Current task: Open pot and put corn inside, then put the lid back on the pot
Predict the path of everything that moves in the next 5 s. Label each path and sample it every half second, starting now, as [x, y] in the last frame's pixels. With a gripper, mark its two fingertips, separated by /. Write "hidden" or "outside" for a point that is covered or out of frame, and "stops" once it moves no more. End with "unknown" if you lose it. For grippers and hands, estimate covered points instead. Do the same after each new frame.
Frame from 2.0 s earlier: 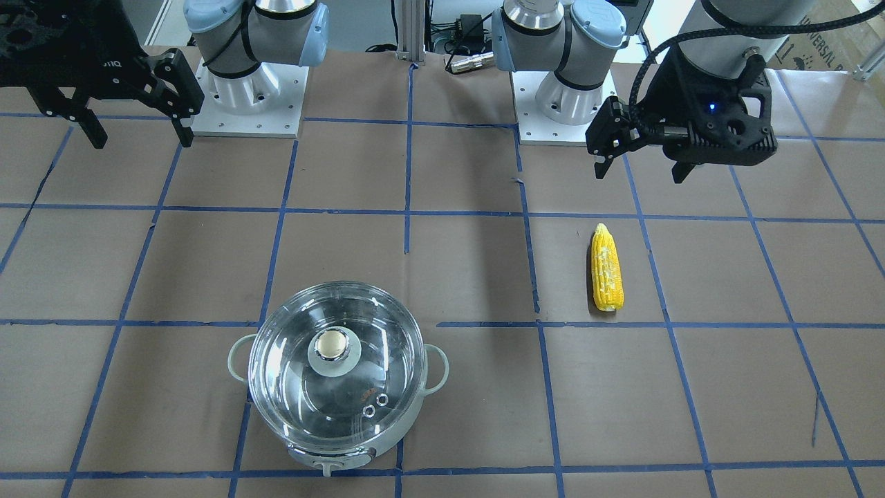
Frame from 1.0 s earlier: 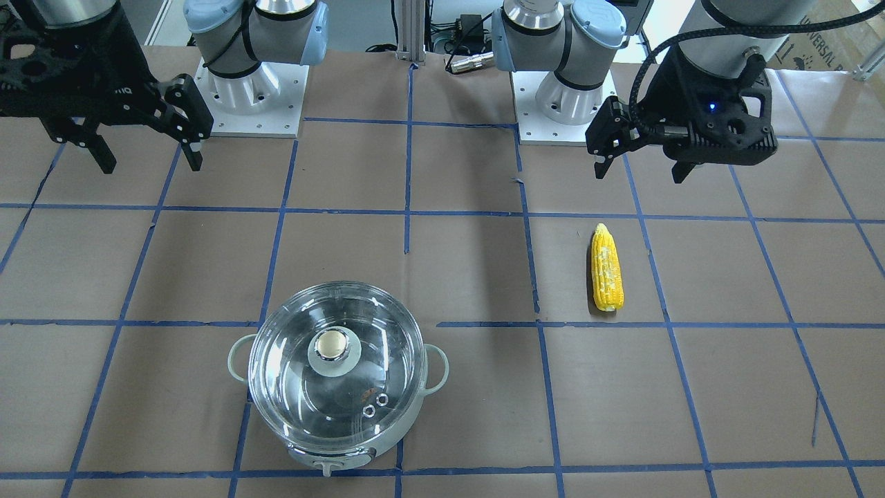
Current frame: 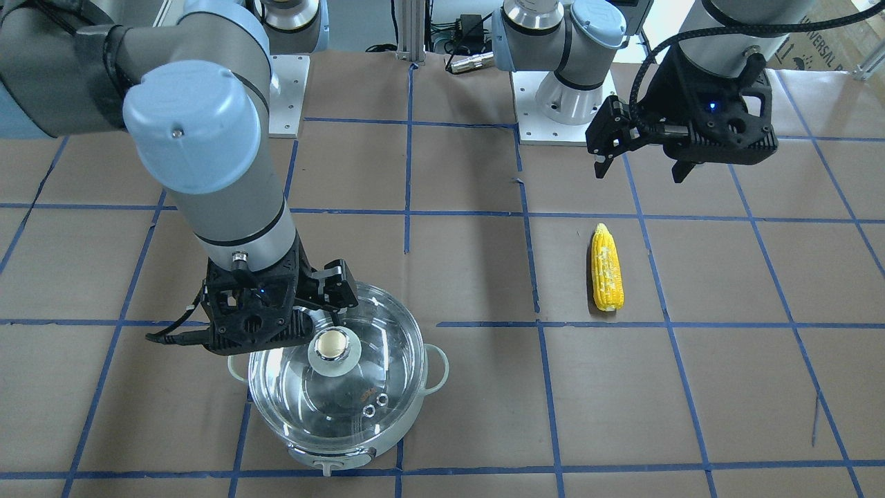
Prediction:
glass pot lid with knob: [336, 364] [336, 364] [336, 364] [336, 364] [336, 364] [336, 364] [336, 364] [334, 365] [333, 365] [274, 351] [216, 336]
robot's left gripper: [672, 178]/[600, 174] [672, 178]/[601, 174] [672, 178]/[600, 174] [672, 178]/[600, 174] [672, 178]/[600, 174] [672, 178]/[600, 174] [672, 178]/[601, 174] [672, 178]/[601, 174] [673, 177]/[601, 173] [673, 180]/[602, 175] [667, 223]/[608, 215]
robot's right gripper: [336, 320]/[263, 331] [350, 327]/[281, 340] [356, 341]/[289, 354] [367, 356]/[303, 368] [372, 356]/[312, 370] [369, 354]/[314, 368] [362, 353]/[315, 366] [358, 353]/[315, 365] [352, 353]/[318, 363] [340, 356]/[303, 365] [234, 319]/[188, 327]

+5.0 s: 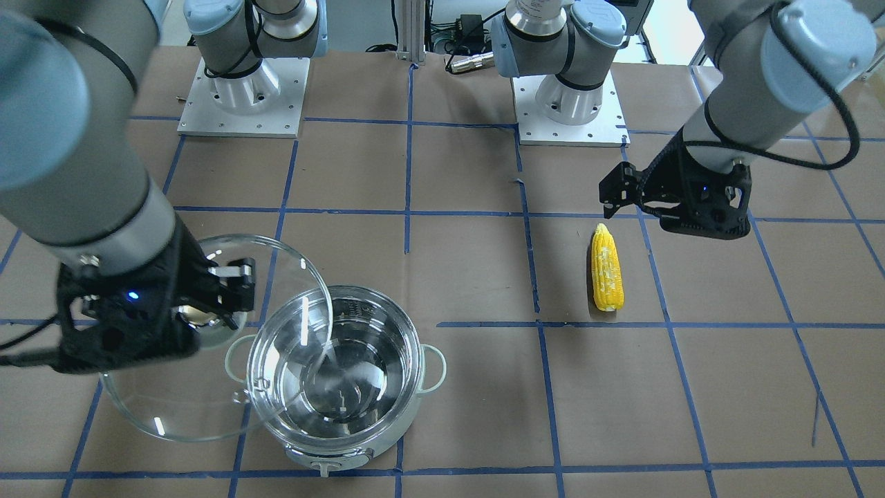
glass pot lid with knob: [216, 336] [127, 189] [154, 165] [171, 152] [171, 156] [172, 159] [172, 161] [172, 163] stops
yellow corn cob: [606, 268] [606, 268] [606, 268] [591, 280] [558, 307] [525, 334] [461, 355] [375, 371] [359, 375] [354, 376] [350, 377]
robot's left gripper: [667, 223]/[608, 215] [652, 266]/[603, 257] [630, 284]/[588, 276] [615, 284]/[594, 280] [602, 297]/[579, 293] [554, 342]/[527, 337] [468, 385]/[439, 381] [376, 400]/[356, 397] [360, 395]/[341, 392] [367, 396]/[336, 392] [401, 387]/[336, 382]
robot's right gripper: [234, 319]/[188, 327] [144, 162]/[93, 165] [176, 124]/[132, 126] [191, 140]/[150, 142] [190, 142]/[149, 144] [189, 146]/[148, 147] stops

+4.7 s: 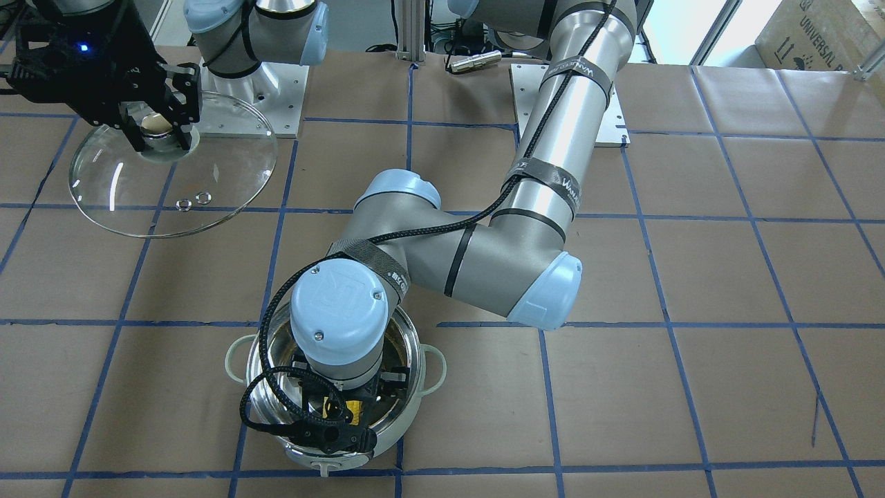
glass pot lid with knob: [172, 163] [175, 174] [217, 221] [268, 277] [310, 327] [322, 353] [327, 366] [328, 371] stops
robot's left gripper: [379, 396]/[327, 390] [441, 373]/[372, 370] [558, 330]/[483, 327] [633, 233]/[556, 225] [671, 157]/[598, 153] [666, 157]/[596, 155] [667, 160]/[598, 159] [672, 171]/[602, 170] stops
robot's right gripper: [189, 149]/[148, 150] [191, 156]/[150, 157] [226, 204]/[186, 205] [293, 267]/[254, 272] [330, 318]/[292, 326] [337, 346]/[300, 354] [339, 366]/[302, 374] [345, 369]/[309, 377] stops

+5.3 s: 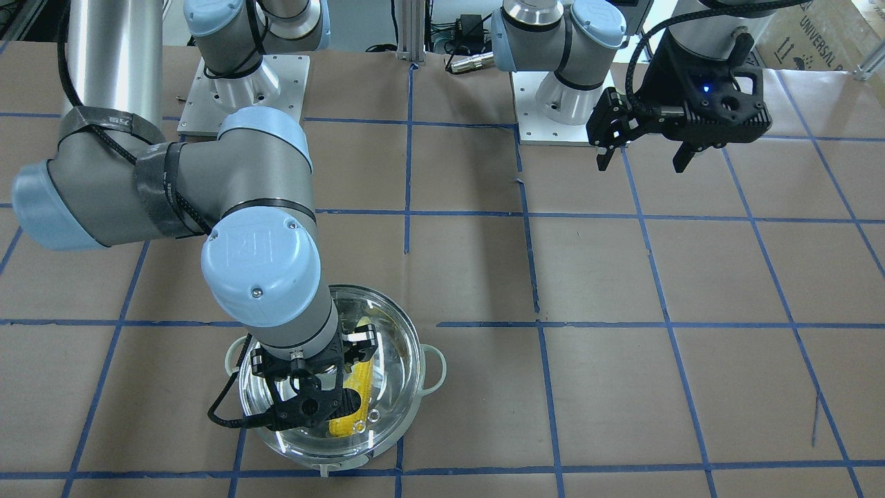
robot's right gripper: [349, 366]/[313, 374] [349, 365]/[314, 373] [349, 363]/[314, 371] [349, 361]/[314, 368] [349, 358]/[314, 366] [356, 354]/[322, 362] [357, 355]/[323, 363] [351, 359]/[316, 367] [350, 360]/[315, 368] [359, 357]/[293, 372] [344, 362]/[275, 376]

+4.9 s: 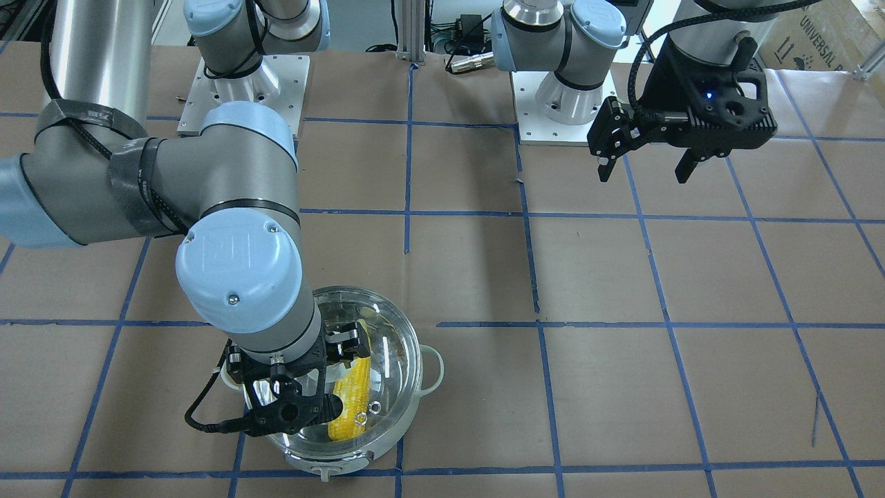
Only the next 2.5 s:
robot's right gripper: [349, 361]/[280, 375] [328, 350]/[254, 363] [284, 267]/[194, 278] [223, 174]/[130, 181] [219, 136]/[138, 139] [220, 135]/[142, 137]

